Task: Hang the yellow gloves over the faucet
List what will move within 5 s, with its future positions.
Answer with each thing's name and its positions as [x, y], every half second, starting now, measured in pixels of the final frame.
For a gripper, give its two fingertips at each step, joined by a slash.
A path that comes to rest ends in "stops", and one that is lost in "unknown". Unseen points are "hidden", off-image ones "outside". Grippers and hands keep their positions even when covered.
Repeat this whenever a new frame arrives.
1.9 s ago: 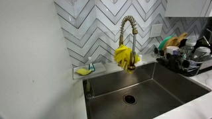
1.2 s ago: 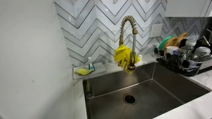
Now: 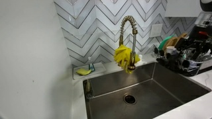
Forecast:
gripper: [193, 59]/[178, 57] [188, 59]/[172, 56] [162, 63]/[149, 57] [154, 60]/[143, 53] [150, 59]/[141, 51] [146, 60]/[139, 52] [139, 58]/[136, 53] [136, 57]/[136, 57] [137, 56]/[137, 55] [139, 60]/[135, 54] [136, 60]/[135, 58]

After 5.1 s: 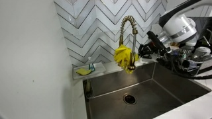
yellow rubber glove: [125, 55] [126, 54] [126, 52] [126, 49] [126, 44] [131, 37] [147, 33] [147, 33] [147, 31] [144, 27] [130, 22]
gripper: [136, 59]/[135, 58] [136, 53]/[136, 53] [137, 46]/[137, 46] [136, 36]/[136, 36] [136, 28]/[136, 28] [140, 20]/[140, 20] [147, 15]/[147, 15] [152, 14]/[151, 13] [150, 8]/[150, 8] [146, 7]/[146, 7] outside

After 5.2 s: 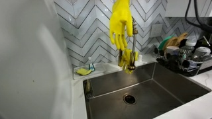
yellow rubber glove: [121, 20] [126, 18] [128, 18] [127, 24] stops
gripper: outside outside outside [130, 7]/[130, 7] [141, 11]/[140, 11] [141, 15]/[141, 15] [141, 21]/[137, 14] [145, 27]/[138, 15] [149, 28]/[141, 17] [147, 32]/[139, 20] [153, 43]/[144, 32]

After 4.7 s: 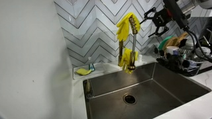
gripper: [148, 36]/[140, 25] [154, 43]/[144, 32] [153, 45]/[144, 34] [152, 52]/[142, 42] [148, 57]/[139, 47] [145, 58]/[136, 49] [139, 58]/[135, 52] [136, 54]/[136, 54] [138, 55]/[134, 51] [138, 59]/[132, 51] [134, 57]/[132, 54]

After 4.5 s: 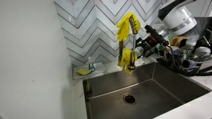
yellow rubber glove: [128, 59] [128, 57] [127, 55] [129, 50] [136, 44] [143, 40] [160, 38] [159, 35] [144, 30] [139, 27] [128, 22]
gripper: [138, 59]/[132, 51] [134, 57]/[132, 54] [134, 47]/[134, 47] [140, 39]/[140, 39] [150, 36]/[150, 36] [156, 31]/[156, 30] [164, 23]/[164, 22] [160, 14]/[160, 13] [141, 3]/[141, 2] [136, 3]/[136, 3] outside

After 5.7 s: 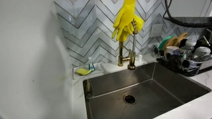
yellow rubber glove: [125, 17] [127, 20] [130, 18] [128, 23] [128, 23] [129, 23] [127, 25] stops
gripper: outside [140, 3]/[140, 3] [150, 9]/[149, 9] [141, 12]/[141, 12] [145, 20]/[145, 20] [145, 24]/[145, 24] [143, 25]/[141, 22] [145, 28]/[140, 18] [148, 29]/[142, 19] [158, 25]/[148, 15] [174, 17]/[160, 5]

